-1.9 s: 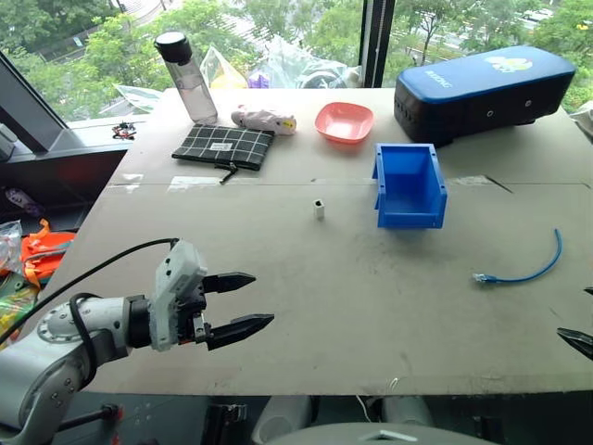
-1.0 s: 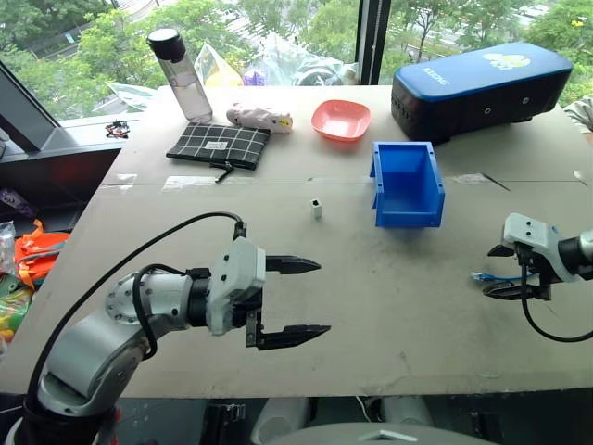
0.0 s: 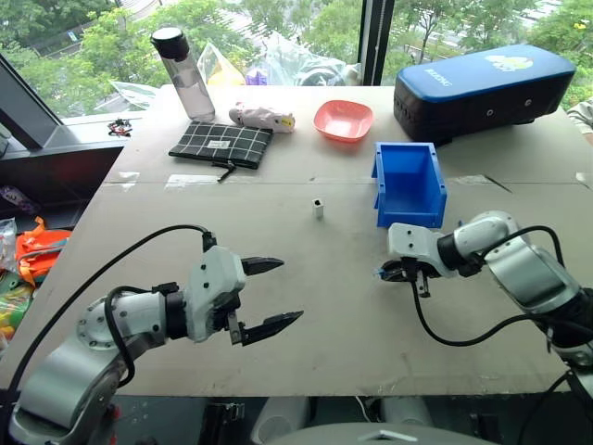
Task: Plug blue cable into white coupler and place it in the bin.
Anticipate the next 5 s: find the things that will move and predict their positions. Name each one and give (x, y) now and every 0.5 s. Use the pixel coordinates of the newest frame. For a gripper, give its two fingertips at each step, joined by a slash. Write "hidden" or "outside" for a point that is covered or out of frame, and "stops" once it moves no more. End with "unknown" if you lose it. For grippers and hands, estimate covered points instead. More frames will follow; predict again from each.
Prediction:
blue ethernet cable: (430, 266) (432, 266) (426, 263) (434, 264) (439, 264) (439, 264) (439, 255) (446, 233) (448, 224) (449, 222) (459, 222)
left gripper: (284, 262)/(304, 311) (322, 246)/(339, 289) (366, 257)/(377, 295) (375, 263)/(381, 285) (375, 249)/(381, 272) (380, 240)/(384, 266) (385, 252)/(388, 263) (395, 248)/(397, 251) (400, 243)/(402, 245) (398, 235)/(401, 238) (313, 210)/(329, 231)
right gripper: (381, 268)/(380, 276) (396, 251)/(394, 295) (469, 277)/(448, 319) (461, 282)/(434, 322) (456, 287)/(427, 325) (457, 288)/(427, 325) (448, 286)/(415, 315) (424, 253)/(413, 244) (410, 238)/(406, 222) (406, 231)/(403, 221) (417, 229)/(415, 218)

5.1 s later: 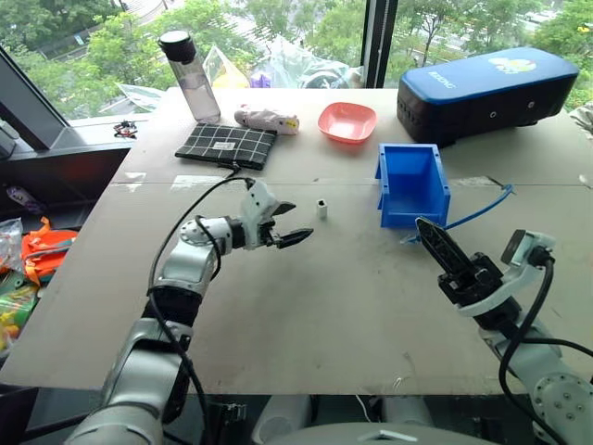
blue ethernet cable: (461, 222) (471, 231) (422, 205) (400, 200) (378, 196) (370, 203) (361, 206) (348, 210) (357, 211) (384, 184) (411, 156)
small white coupler: (319, 210) (313, 210) (351, 263) (353, 267) (356, 271) (356, 272) (355, 273) (353, 273) hidden hidden (401, 201)
left gripper: (296, 205)/(314, 230) (320, 209)/(323, 216) (358, 261)/(359, 274) (360, 266)/(361, 279) (361, 270)/(363, 284) (362, 271)/(364, 284) (360, 272)/(362, 285) (358, 267)/(361, 285) (356, 254)/(364, 285) (337, 241)/(352, 270) (318, 229)/(339, 255)
right gripper: (420, 228)/(417, 218) (426, 236)/(424, 227) (376, 235)/(371, 239) (366, 237)/(361, 242) (355, 239)/(351, 246) (345, 249)/(344, 257) (342, 252)/(340, 261) (338, 258)/(335, 267) (345, 260)/(342, 269) (386, 210)/(373, 221) (427, 161)/(403, 173)

